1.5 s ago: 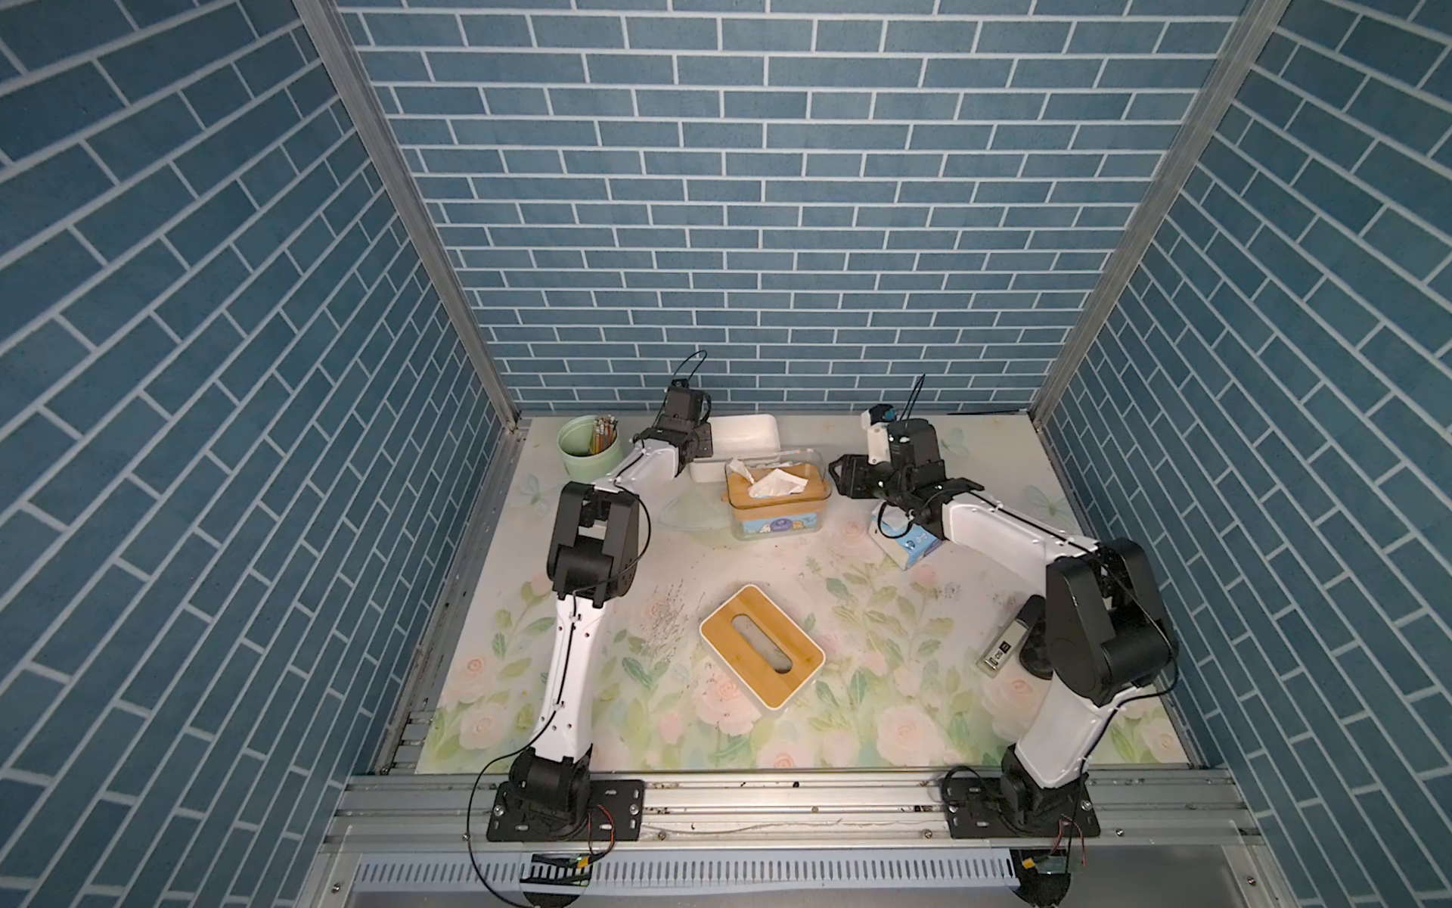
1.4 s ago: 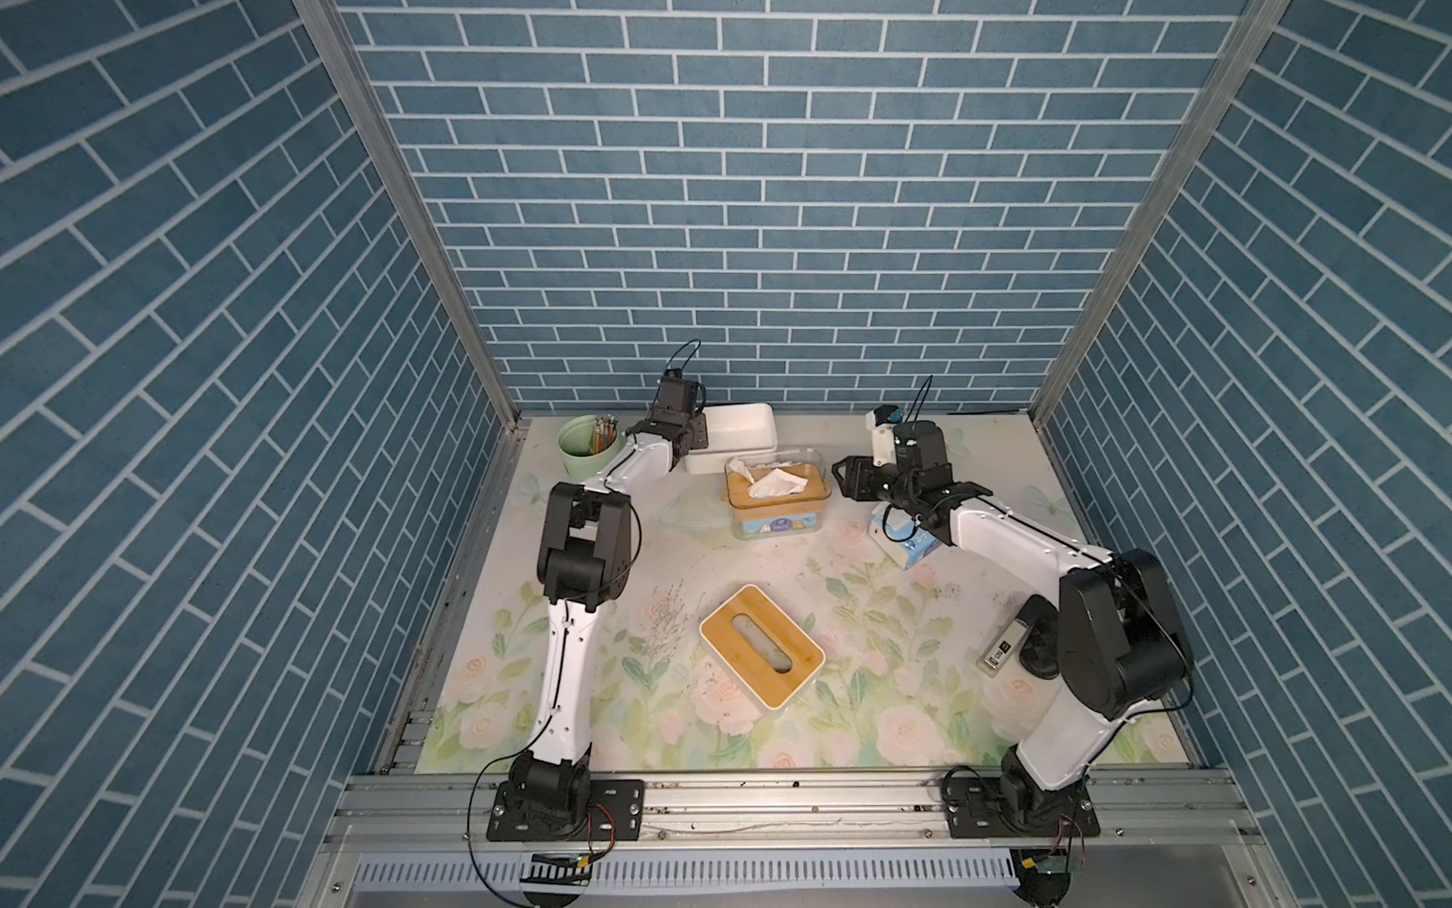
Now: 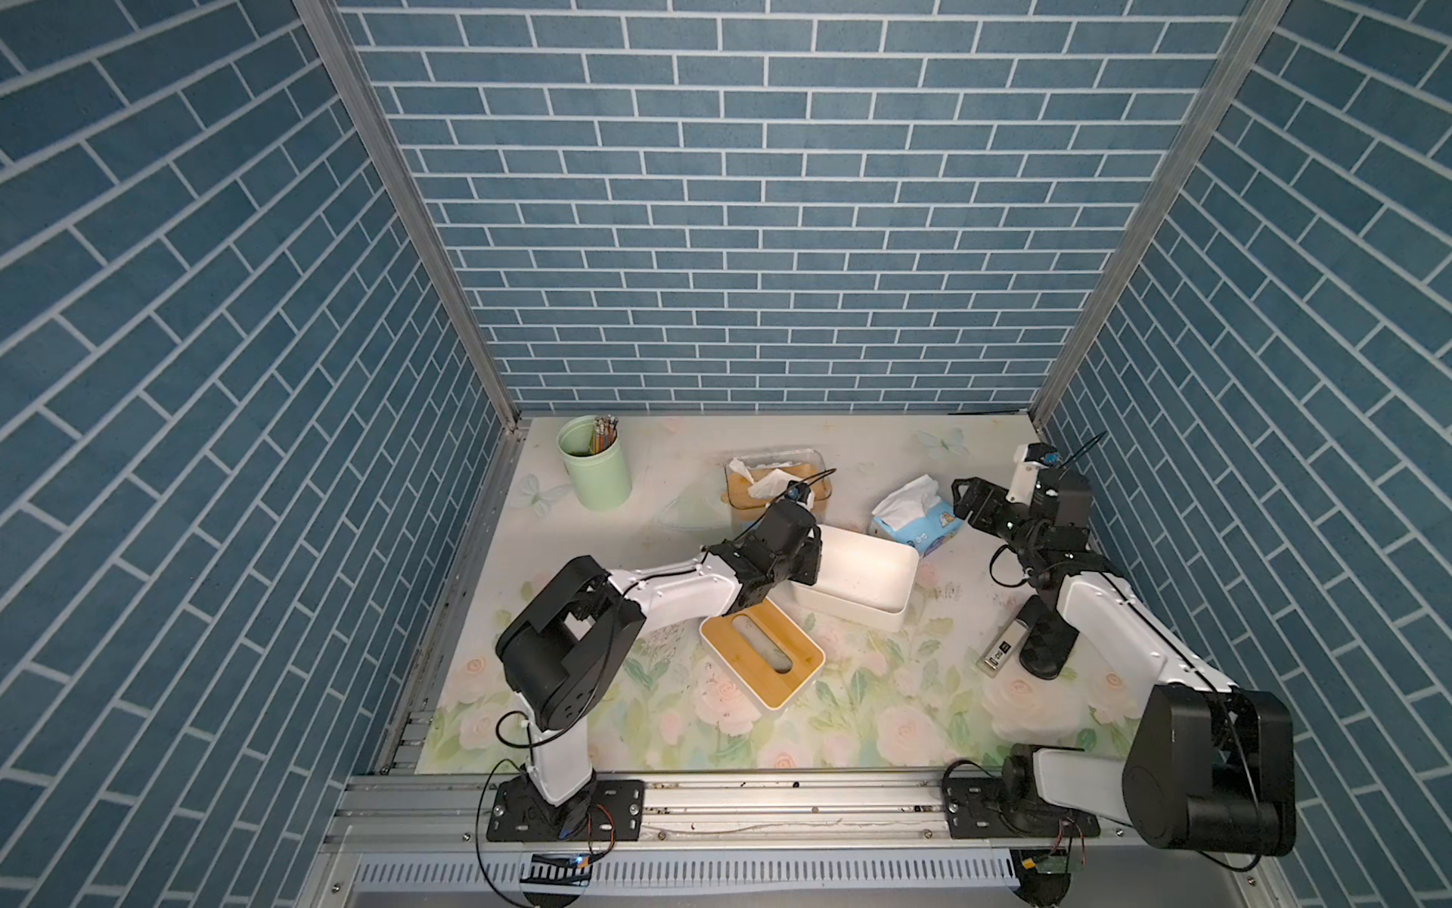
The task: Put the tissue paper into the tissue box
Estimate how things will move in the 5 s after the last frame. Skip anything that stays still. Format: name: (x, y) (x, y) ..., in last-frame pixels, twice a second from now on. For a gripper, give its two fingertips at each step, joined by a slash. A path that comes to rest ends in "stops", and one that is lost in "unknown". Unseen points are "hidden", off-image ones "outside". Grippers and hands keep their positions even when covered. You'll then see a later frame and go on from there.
white plastic tissue box: (855, 574) (834, 575) (813, 576) (801, 577) stops
blue tissue paper pack: (914, 518) (912, 519) (909, 521) (909, 521) (912, 520) (912, 520) (896, 530) (895, 545) (886, 540) (870, 514) (848, 505)
robot's left gripper: (808, 544)/(810, 545) (772, 557)/(773, 557) (748, 561)/(750, 561) (745, 559)/(761, 559) (745, 545)/(765, 545) (735, 531)/(756, 531) (729, 530)/(750, 531) (734, 532)/(755, 533) (734, 532)/(756, 533) (726, 529)/(749, 531) (681, 526)/(731, 524)
robot's right gripper: (956, 483)/(995, 499) (937, 492)/(972, 506) (908, 513)/(947, 522) (927, 520)/(957, 531) (928, 526)/(939, 533) (943, 520)/(944, 520) (923, 528)/(924, 528) (911, 543)/(928, 549) (917, 548)/(917, 548) (936, 511)/(937, 511) (873, 488)/(873, 487)

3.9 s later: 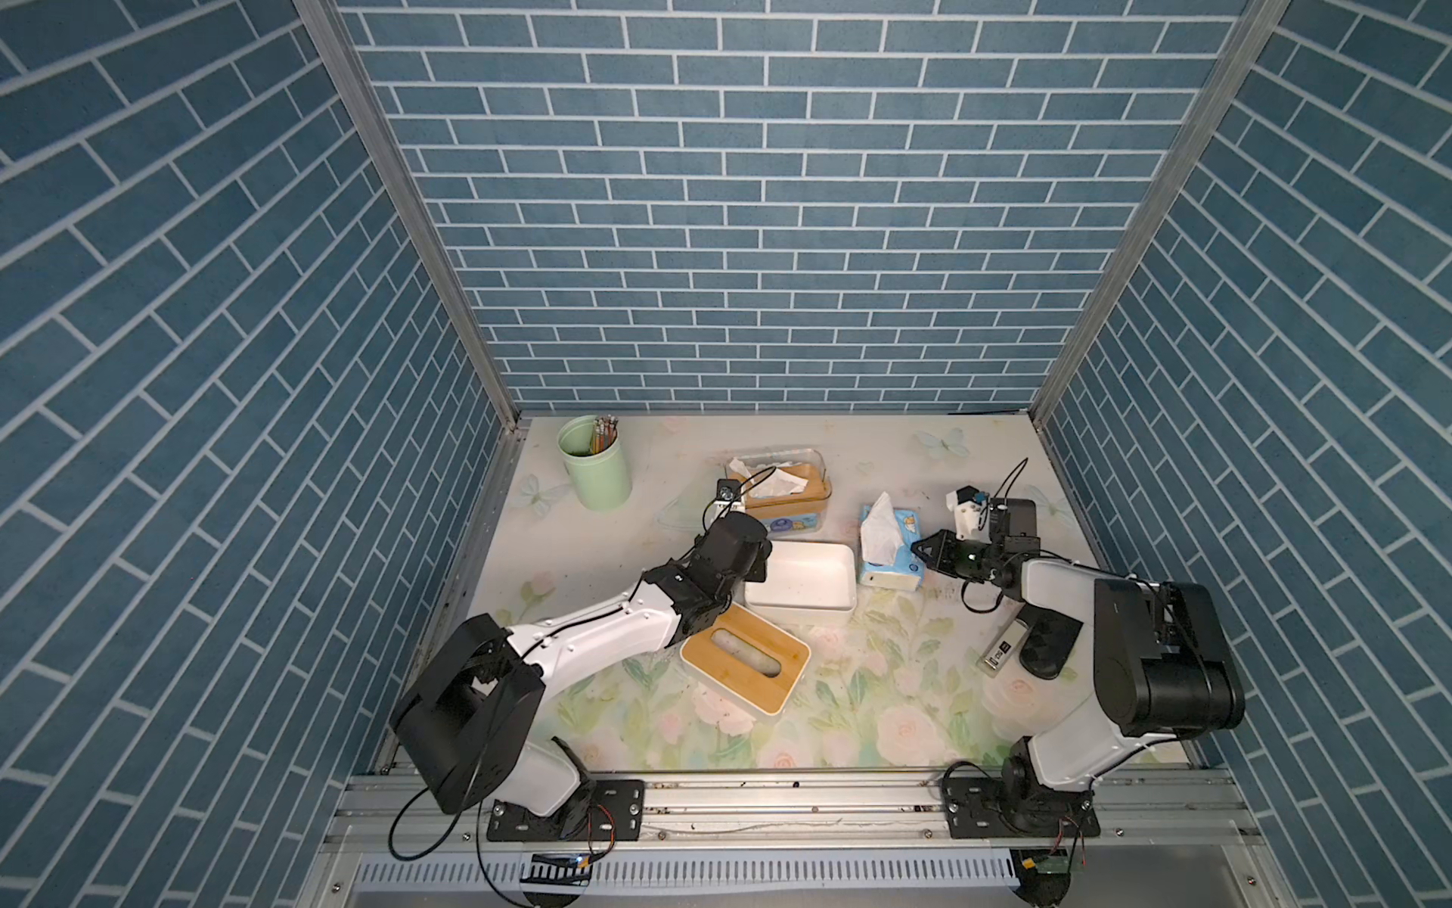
blue tissue paper pack: (889, 545) (873, 519) (858, 493) (819, 545) (802, 575) stops
robot's left gripper: (734, 532)/(756, 533) (730, 531)/(752, 533) (691, 523)/(736, 522) (656, 533)/(710, 526) (658, 535)/(712, 529) (660, 539)/(714, 533) (669, 545)/(721, 541) (686, 548)/(736, 548) (685, 555)/(734, 555) (685, 572)/(732, 573) (679, 616)/(727, 617)
robot's right gripper: (912, 548)/(915, 549) (935, 523)/(936, 523) (883, 482)/(884, 482) (831, 527)/(831, 526) (818, 553)/(819, 552) (804, 562)/(805, 553) (812, 567)/(819, 550) (810, 587)/(835, 553) (805, 588)/(835, 555) (817, 569)/(851, 542) (814, 546)/(850, 523)

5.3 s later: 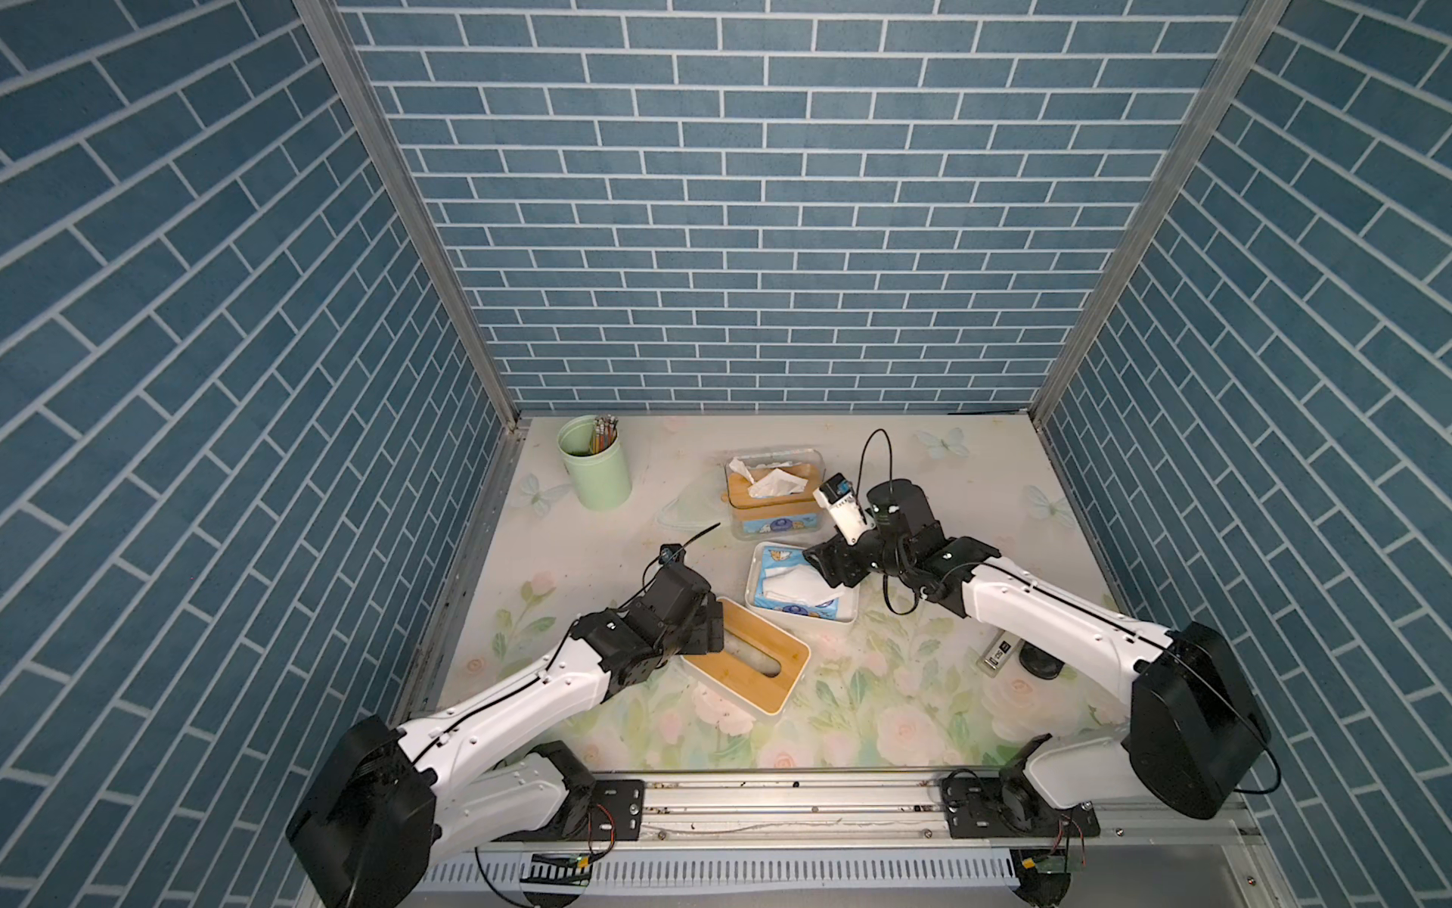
slotted wooden lid: (746, 656) (746, 656) (744, 656) (744, 656) (750, 631) (781, 589) (802, 563) stops
robot's left gripper: (669, 619)/(720, 618) (619, 562)/(673, 545) (612, 541)/(664, 521) (612, 539)/(664, 519) (609, 524)/(663, 506) (628, 525)/(680, 512) (632, 529)/(684, 516) stops
robot's right gripper: (804, 555)/(835, 530) (739, 674)/(761, 633) (724, 691)/(747, 654) (723, 685)/(739, 659) (734, 668)/(745, 637) (795, 594)/(805, 564) stops

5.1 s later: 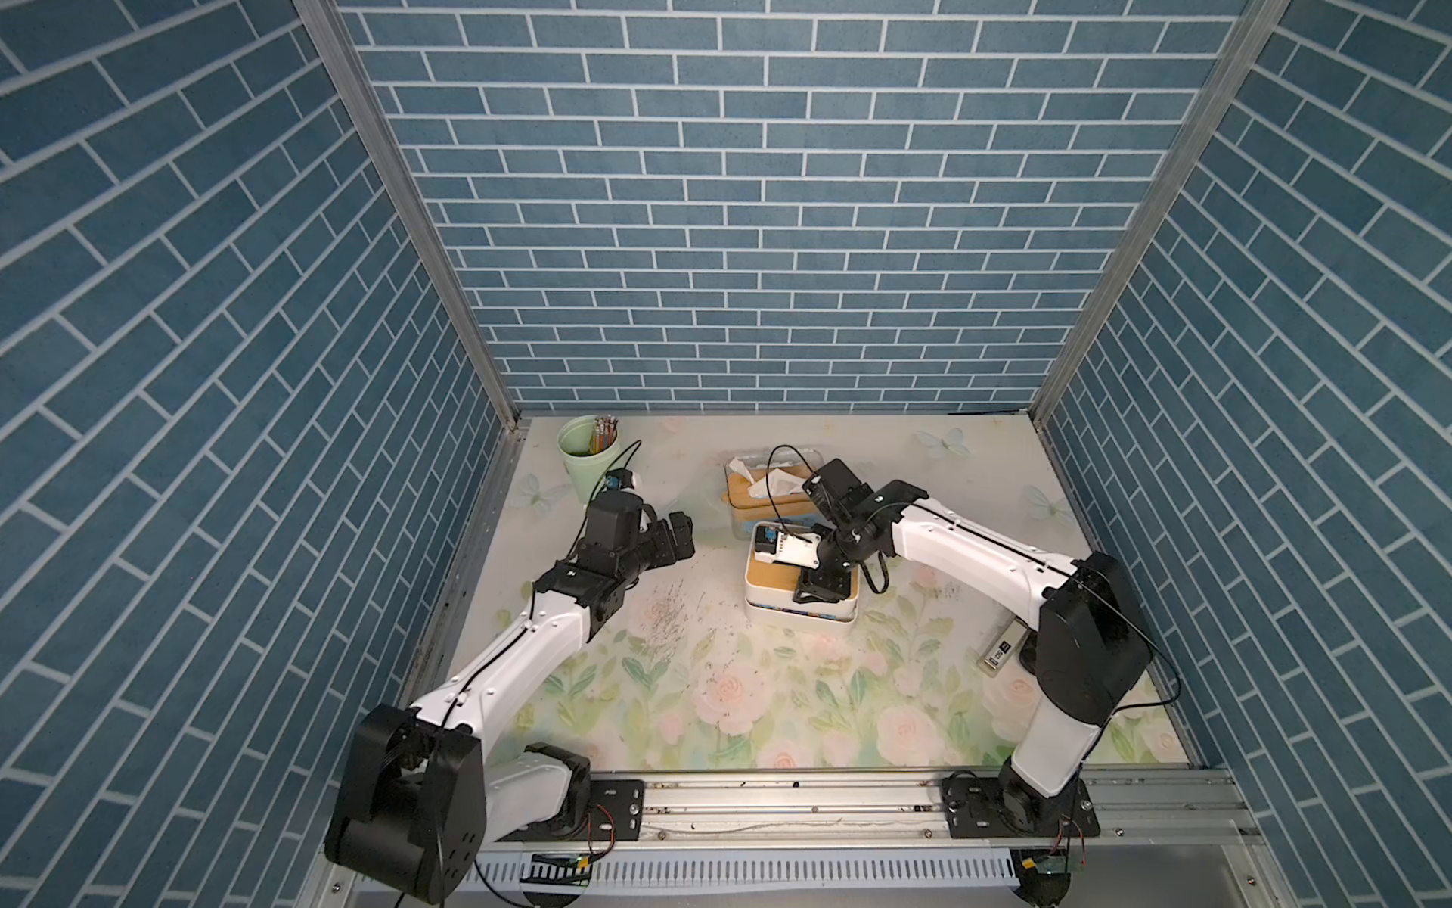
robot's left gripper: (639, 534)/(690, 522) (640, 533)/(691, 522) (643, 536)/(693, 524) (645, 535)/(695, 524) (650, 538)/(699, 526) (654, 540)/(703, 528) (686, 547)/(733, 542) (727, 554)/(763, 554) (737, 544)/(775, 544) (752, 540)/(781, 538) (758, 529)/(778, 525)
robot's right gripper: (798, 599)/(801, 573) (799, 601)/(803, 575) (799, 602)/(803, 575) (799, 603)/(803, 577) (798, 601)/(802, 575) (797, 610)/(803, 577) (793, 608)/(801, 572) (841, 557)/(867, 533) (843, 551)/(866, 545) (840, 552)/(855, 550) (840, 545)/(851, 545)

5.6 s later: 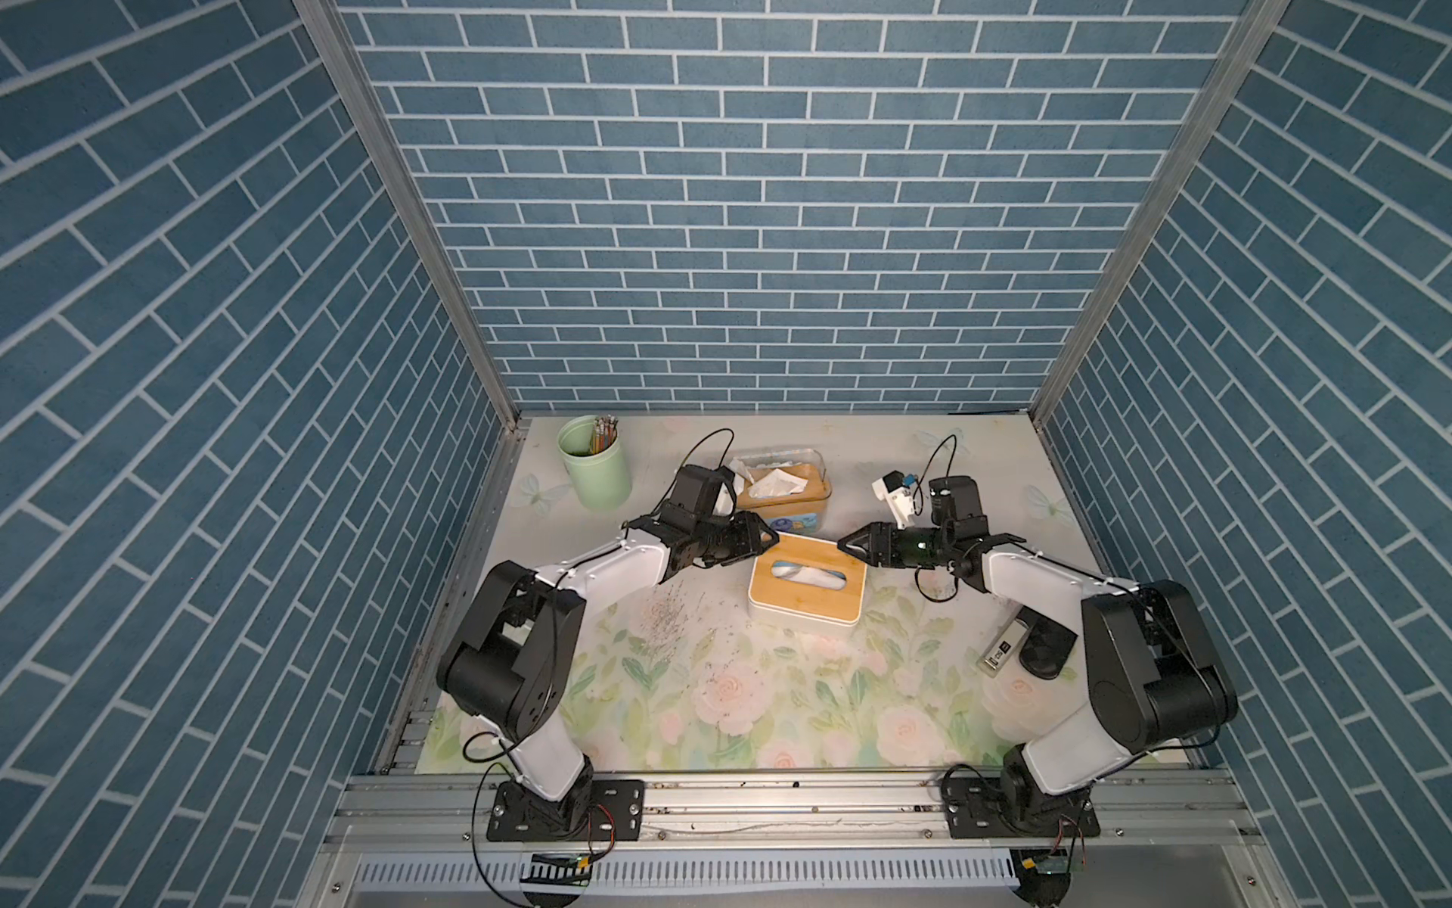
robot's left gripper: (762, 545)/(779, 540) (742, 547)/(775, 541) (727, 545)/(763, 542) (727, 546)/(764, 544) (729, 546)/(765, 543) (727, 551)/(763, 549) (725, 554)/(762, 552) (709, 596)/(735, 594) (728, 598)/(751, 594) (732, 599)/(754, 596) (725, 613)/(748, 610)
robot's right gripper: (838, 545)/(852, 546) (824, 550)/(854, 528) (833, 571)/(850, 532) stops

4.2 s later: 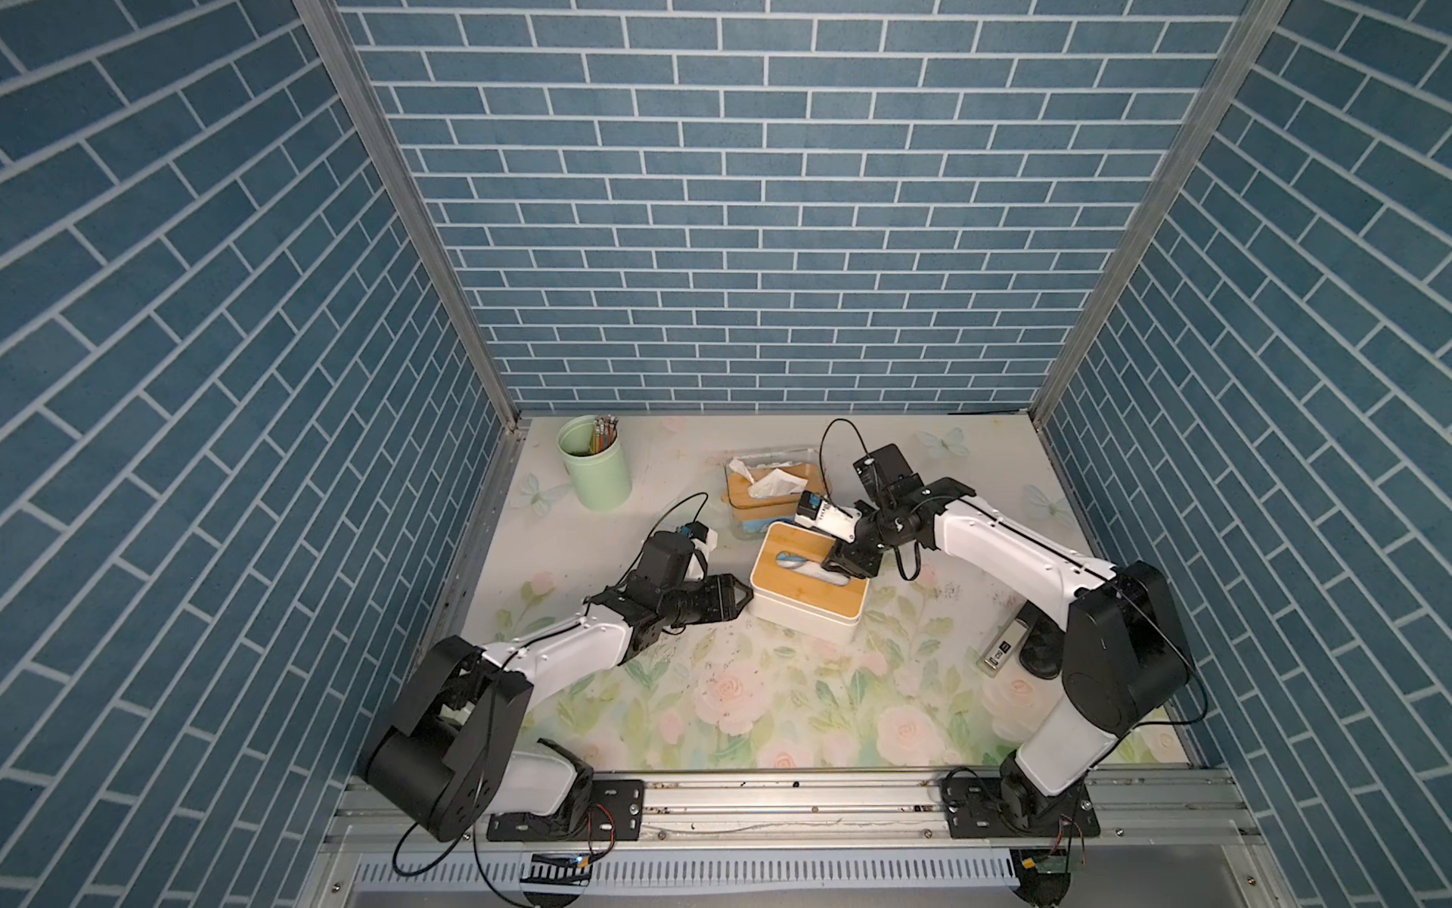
robot's left gripper: (730, 598)/(753, 595) (732, 600)/(755, 597) (725, 612)/(748, 609) (729, 614)/(752, 615) (733, 609)/(755, 610) (714, 610)/(738, 611) (710, 585)/(730, 586) (724, 551)/(754, 555) (713, 539)/(750, 544) (695, 537)/(735, 539) (695, 537)/(735, 540)

